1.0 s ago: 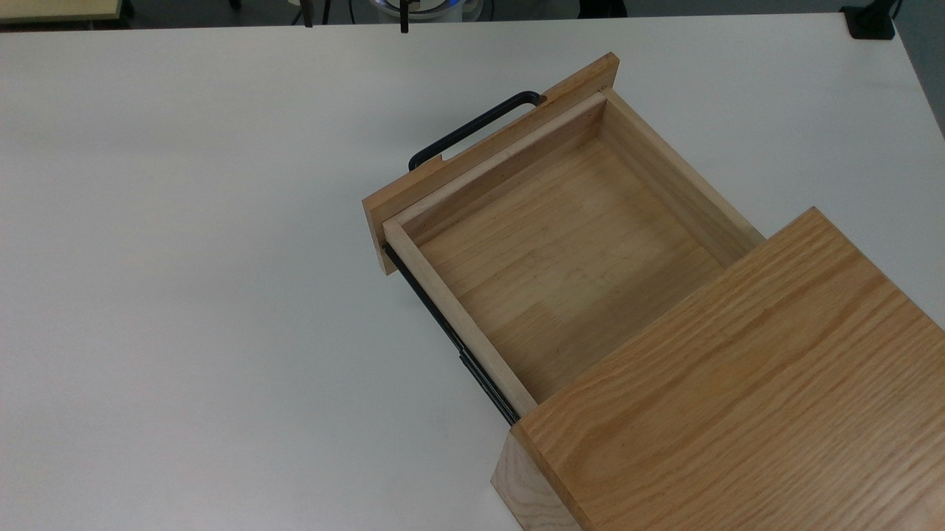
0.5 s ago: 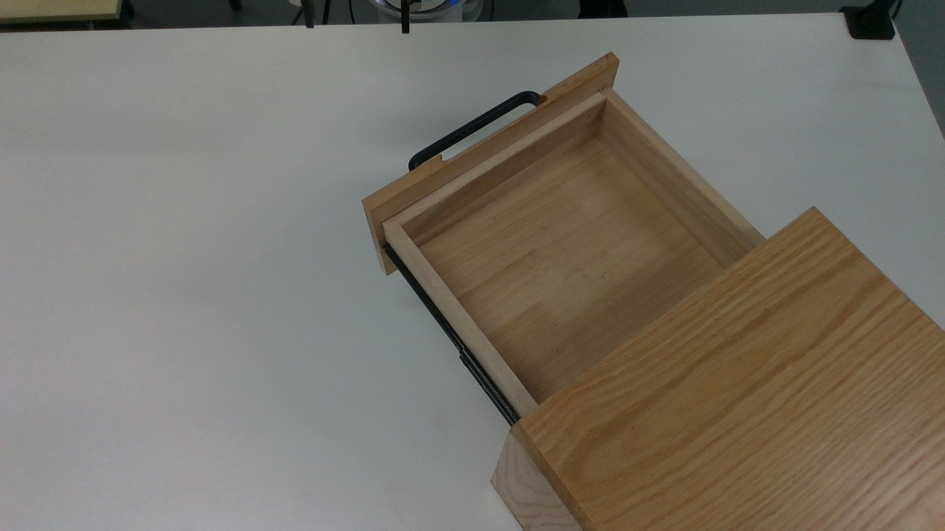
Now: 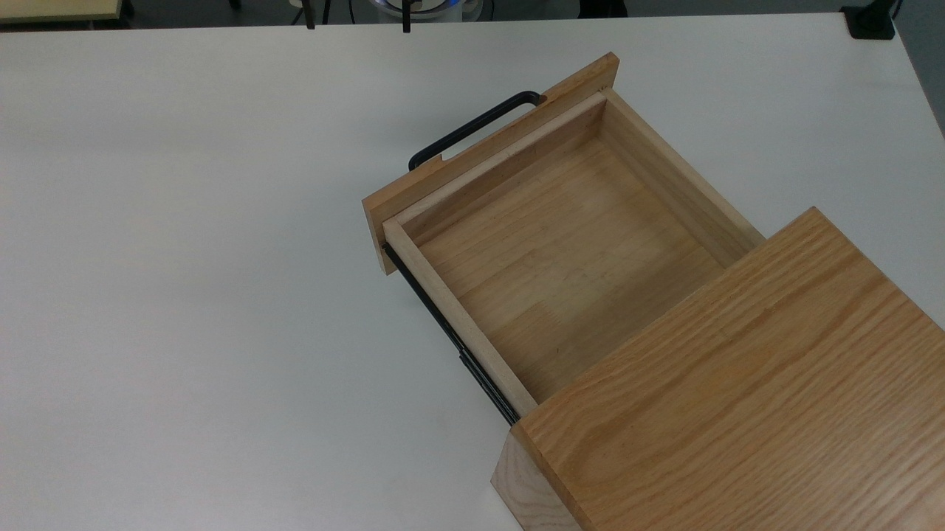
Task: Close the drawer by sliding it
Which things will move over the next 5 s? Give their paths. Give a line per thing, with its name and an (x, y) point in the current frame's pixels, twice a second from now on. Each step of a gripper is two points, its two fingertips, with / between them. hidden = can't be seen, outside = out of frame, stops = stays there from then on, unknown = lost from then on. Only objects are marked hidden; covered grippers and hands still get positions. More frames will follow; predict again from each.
wooden drawer with black handle: (570, 243) (570, 243) (570, 243) (611, 288) (665, 349) (714, 405) (742, 434) (751, 445) stops
gripper: (319, 26)/(405, 31) (346, 62)/(409, 49) (434, 122)/(443, 121) (488, 180)/(493, 180) (526, 243)/(532, 243) (574, 279)/(580, 280) (598, 313)/(603, 313) (613, 315)/(614, 315) (588, 282)/(590, 282) (470, 87)/(502, 98) outside/(475, 16)

